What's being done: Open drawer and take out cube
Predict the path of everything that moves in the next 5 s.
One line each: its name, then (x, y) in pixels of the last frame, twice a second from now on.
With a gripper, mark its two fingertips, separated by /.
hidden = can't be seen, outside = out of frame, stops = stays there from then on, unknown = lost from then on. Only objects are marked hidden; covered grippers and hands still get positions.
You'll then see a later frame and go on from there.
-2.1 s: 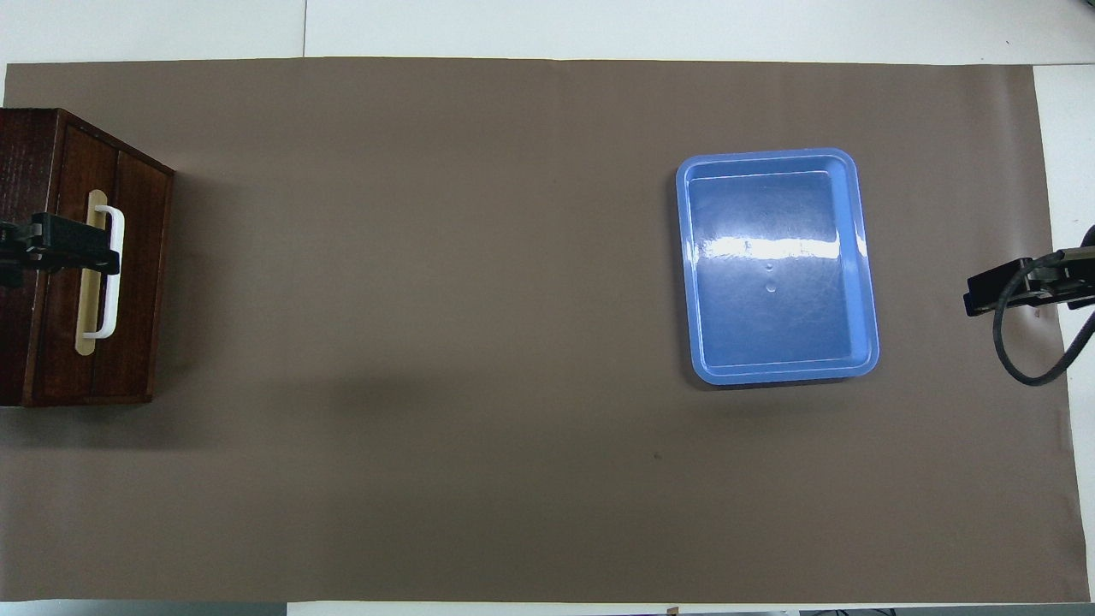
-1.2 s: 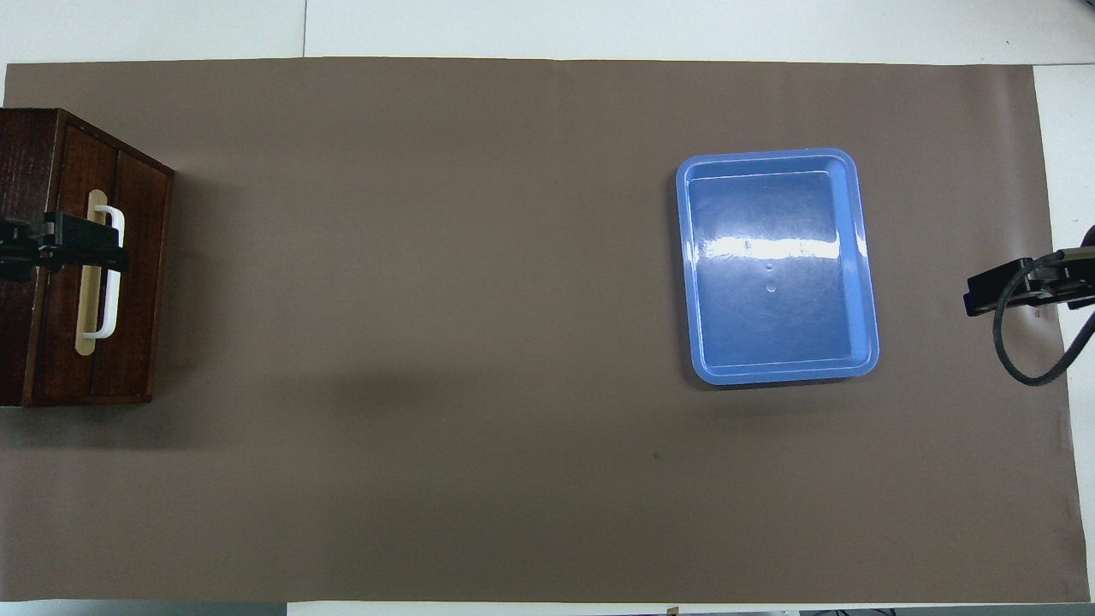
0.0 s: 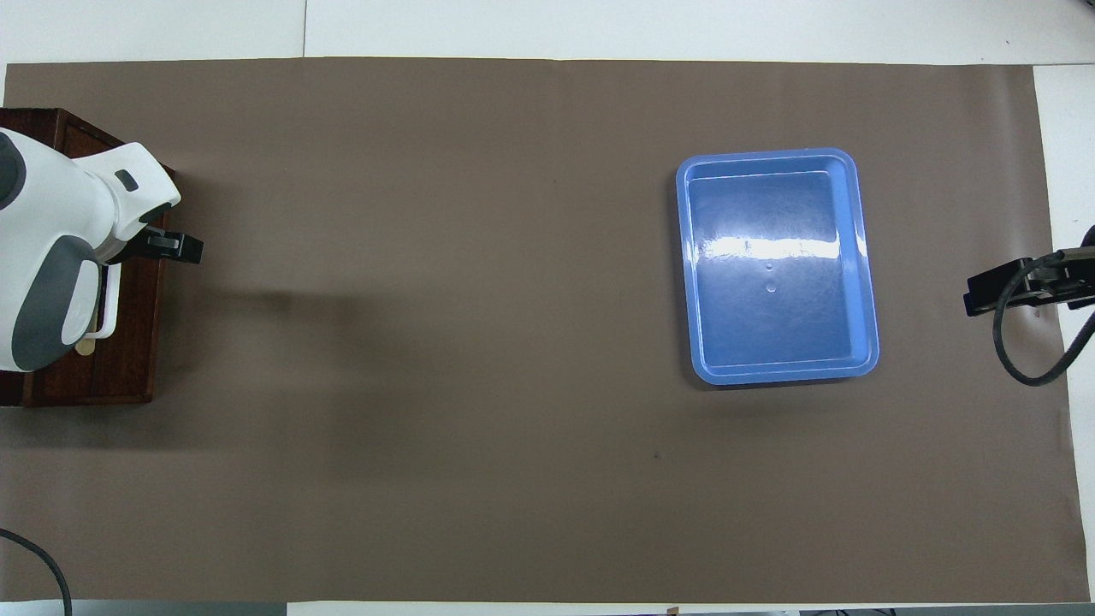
wooden drawer with white handle: (82, 264) (82, 264) (82, 264) (99, 264) (117, 264) (128, 265) stops
robot's left gripper: (182, 254)/(104, 239) (178, 259)/(101, 243) (194, 268)/(120, 252) (263, 264)/(192, 248) (278, 262)/(208, 250) (303, 265)/(233, 254) (302, 261)/(230, 252) (277, 237)/(197, 242) (140, 210)/(62, 252) (114, 214)/(82, 285) (117, 255)/(100, 324)
robot's right gripper: (1068, 298)/(973, 304) (1068, 298)/(973, 304) (1080, 299)/(984, 304) (1062, 302)/(968, 301) (986, 330)/(903, 297) (870, 341)/(803, 283) (762, 330)/(718, 259) (719, 326)/(682, 253) (721, 325)/(685, 251) stops

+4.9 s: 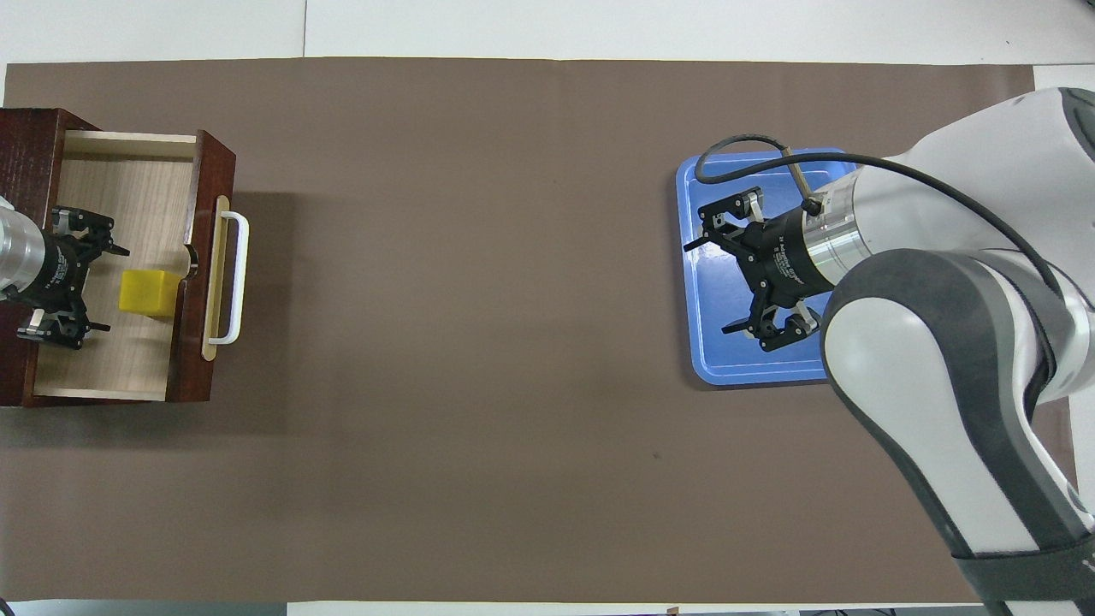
yellow cube: (149, 293) (149, 293) (147, 292) (148, 278) (204, 265) (356, 292) (423, 312) (458, 324) (476, 334) stops
robot's left gripper: (116, 252)/(98, 322) (128, 259)/(119, 329) (134, 276)/(130, 317) (103, 257)/(99, 300) (182, 240)/(181, 287) (333, 272)/(336, 318) (397, 293)/(402, 338) (442, 312)/(449, 357) stops
robot's right gripper: (726, 323)/(691, 249) (726, 323)/(691, 249) (726, 323)/(691, 249) (725, 322)/(690, 249) (717, 323)/(684, 249) (645, 328)/(621, 250) (572, 344)/(550, 267) (521, 335)/(501, 262) (501, 322)/(486, 249) (500, 333)/(483, 258) (490, 367)/(470, 293)

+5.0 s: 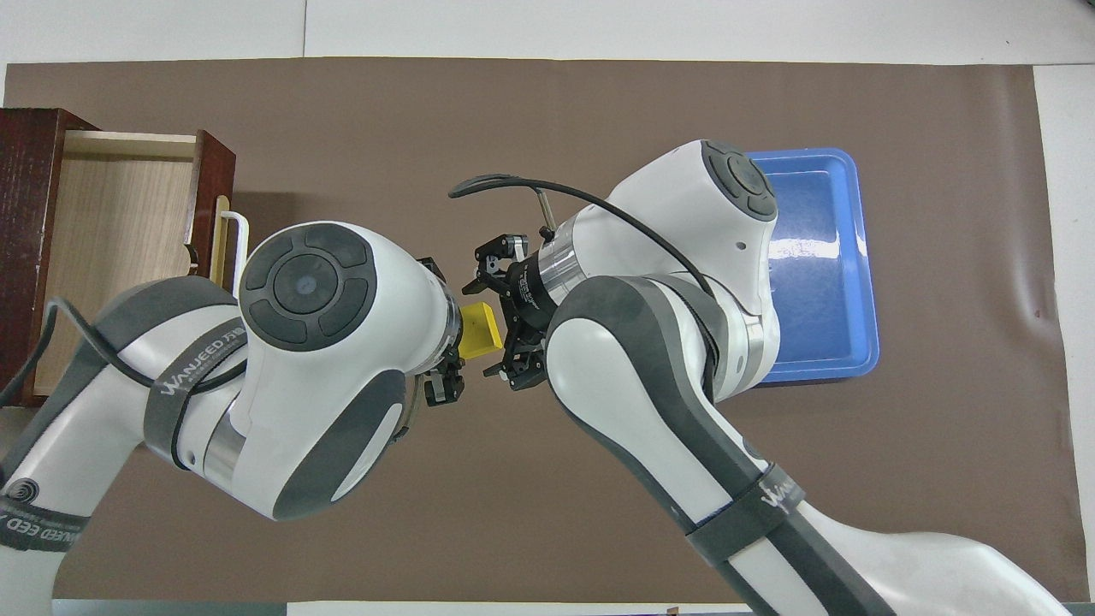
wooden drawer with white handle: (133, 265) (133, 265) (133, 265) (133, 265) (133, 265) (133, 265) (133, 265) (127, 265) (107, 264) (88, 264) (82, 264)
yellow cube: (474, 330) (474, 330) (474, 328) (474, 327) (480, 319) (568, 257) (682, 254) (755, 292) (789, 313) (791, 303) (785, 294)
robot's left gripper: (445, 314)/(453, 358) (445, 314)/(454, 358) (445, 314)/(453, 358) (440, 303)/(451, 364) (353, 258)/(376, 331) (275, 247)/(285, 318) (233, 235)/(230, 306) (201, 229)/(198, 298) (130, 225)/(134, 295) (82, 228)/(86, 298) (77, 214)/(69, 289)
robot's right gripper: (489, 368)/(469, 294) (490, 369)/(471, 297) (482, 353)/(470, 309) (482, 352)/(469, 308) (488, 344)/(476, 300) (571, 281)/(562, 237) (692, 275)/(681, 235) (762, 317)/(752, 281) (798, 337)/(786, 302) (796, 318)/(785, 284) (782, 307)/(775, 272)

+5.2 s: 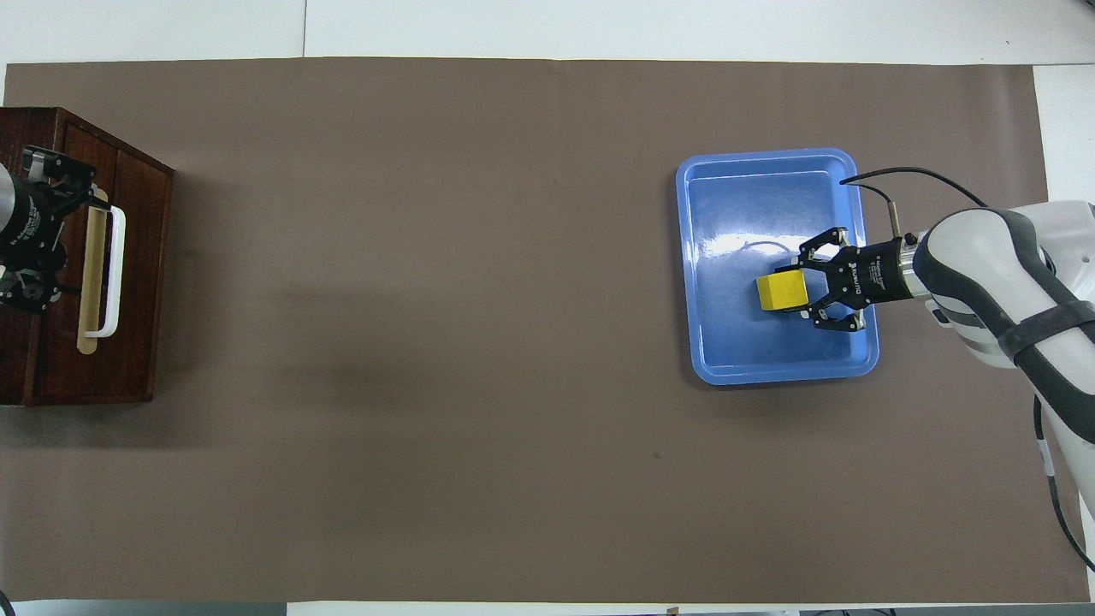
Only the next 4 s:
robot's left gripper: (92, 205)/(67, 283) (127, 250)/(55, 314) (140, 278)/(45, 305) (161, 286)/(66, 303) (155, 283)/(60, 297) (151, 286)/(55, 293) stops
robot's right gripper: (782, 307)/(776, 273) (786, 320)/(774, 262) (796, 323)/(775, 261) (885, 336)/(842, 270) (968, 360)/(898, 311) (1049, 333)/(959, 324) outside/(1005, 308) (1043, 269)/(956, 284) (1059, 289)/(970, 304)

